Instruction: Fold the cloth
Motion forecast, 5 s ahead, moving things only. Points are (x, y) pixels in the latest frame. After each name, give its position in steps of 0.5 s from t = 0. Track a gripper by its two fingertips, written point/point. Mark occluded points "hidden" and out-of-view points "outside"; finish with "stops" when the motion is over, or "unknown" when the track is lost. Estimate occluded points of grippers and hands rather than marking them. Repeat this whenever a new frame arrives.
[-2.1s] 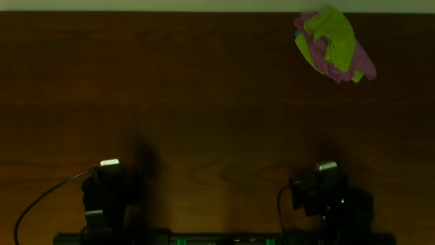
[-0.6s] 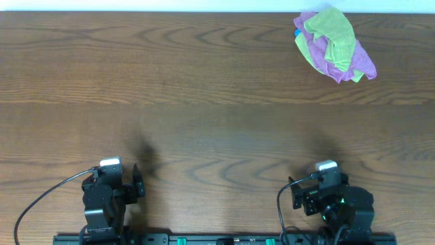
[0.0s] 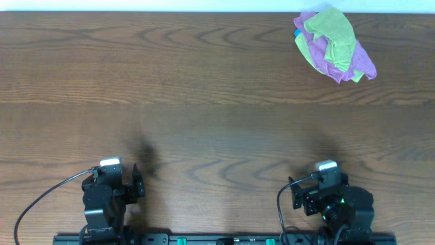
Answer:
robot's right gripper: (288, 179)/(320, 170) (278, 160)/(312, 137) (272, 169)/(301, 141) (288, 146)/(322, 129) (296, 90)/(329, 90) (321, 60)/(354, 66) (333, 53)/(364, 59) (332, 45)/(362, 50) (320, 55)/(349, 57) (330, 52)/(361, 54) (329, 40)/(361, 42)

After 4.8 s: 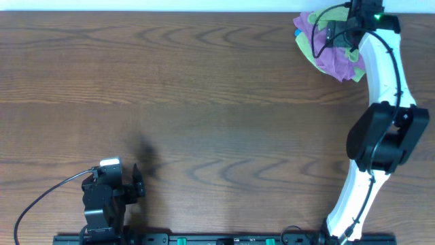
light green cloth: (340, 29) (339, 30) (338, 32) (320, 36) (277, 43) (233, 49) (228, 75) (239, 84) (281, 100) (305, 126) (276, 128)
robot's right gripper: (331, 38)/(364, 39) (333, 44)/(363, 44) (342, 56)/(353, 56) (353, 48)/(353, 48) (332, 19)/(332, 19) (244, 40)/(244, 40) (247, 69)/(247, 69) (269, 73)/(269, 73) (318, 76)/(318, 76) (320, 131)/(320, 131) (288, 128)/(288, 128)

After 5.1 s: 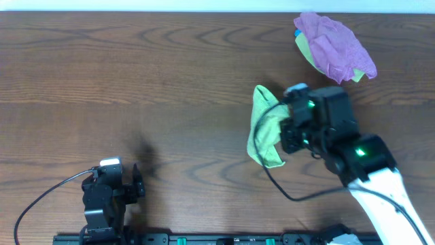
light green cloth: (268, 127) (246, 127) (237, 129) (215, 110) (217, 109) (217, 109) (217, 109) (217, 109) (217, 108) (219, 105) (228, 98)
robot's right gripper: (277, 125)/(277, 125) (262, 130)/(262, 130) (229, 100)/(236, 95) (235, 118)/(267, 101) (252, 114)/(252, 114) (246, 112)/(246, 112) (251, 105)/(251, 105) (248, 107)/(248, 107) (242, 98)/(242, 98) (240, 77)/(240, 77) (273, 69)/(273, 69)

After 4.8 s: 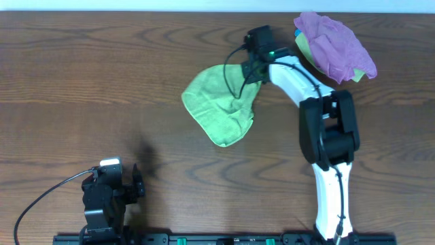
light green cloth: (222, 101) (237, 95) (240, 92) stops
robot's right gripper: (256, 72)/(256, 72) (271, 60)/(271, 60) (259, 45)/(271, 42) (247, 55)/(274, 46) (268, 55)/(299, 45) (296, 104)/(332, 94) (314, 160)/(352, 157) (318, 151)/(352, 154) (301, 133)/(332, 135) (277, 119)/(301, 121) (277, 117)/(301, 118)

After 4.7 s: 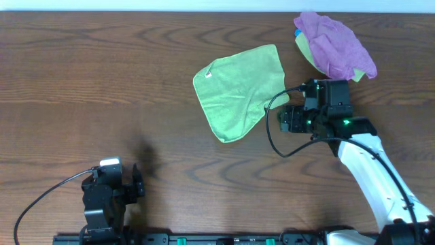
robot's left gripper: (101, 170)/(135, 166) (101, 169)/(135, 165) (130, 156)/(161, 163) (157, 153)/(182, 172) (155, 149)/(178, 163) (173, 134)/(189, 142) (211, 123)/(225, 129) (220, 139)/(234, 142) (219, 137)/(234, 139) (226, 124)/(242, 125) (228, 130)/(244, 131)
robot's right gripper: (276, 115)/(301, 116) (276, 119)/(301, 121) (279, 124)/(305, 125) (279, 123)/(306, 124) (279, 122)/(305, 123) (278, 120)/(303, 120) (279, 119)/(304, 120) (284, 116)/(309, 117) (283, 113)/(308, 113) (282, 111)/(308, 112) (277, 102)/(300, 102)

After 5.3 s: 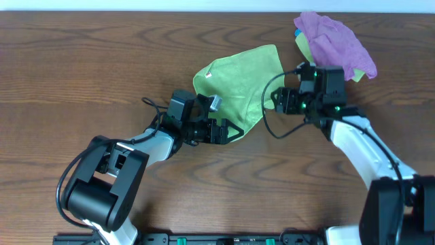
light green cloth: (240, 90) (240, 90) (240, 90) (240, 90) (240, 90) (241, 91) (242, 94) (242, 98) stops
robot's left gripper: (227, 132)/(243, 133) (227, 131)/(243, 133) (226, 130)/(243, 132) (226, 127)/(243, 129) (228, 129)/(245, 131) (227, 136)/(246, 139) (225, 138)/(244, 142) (216, 136)/(235, 137) (213, 136)/(233, 138) (212, 140)/(229, 143) (211, 142)/(223, 144)
robot's right gripper: (271, 94)/(292, 95) (264, 88)/(283, 89) (270, 93)/(270, 93) (270, 93)/(270, 93) (270, 101)/(270, 101) (273, 112)/(273, 112) (275, 125)/(275, 125) (285, 128)/(285, 128) (281, 123)/(281, 123) (285, 128)/(285, 128) (284, 128)/(284, 128)

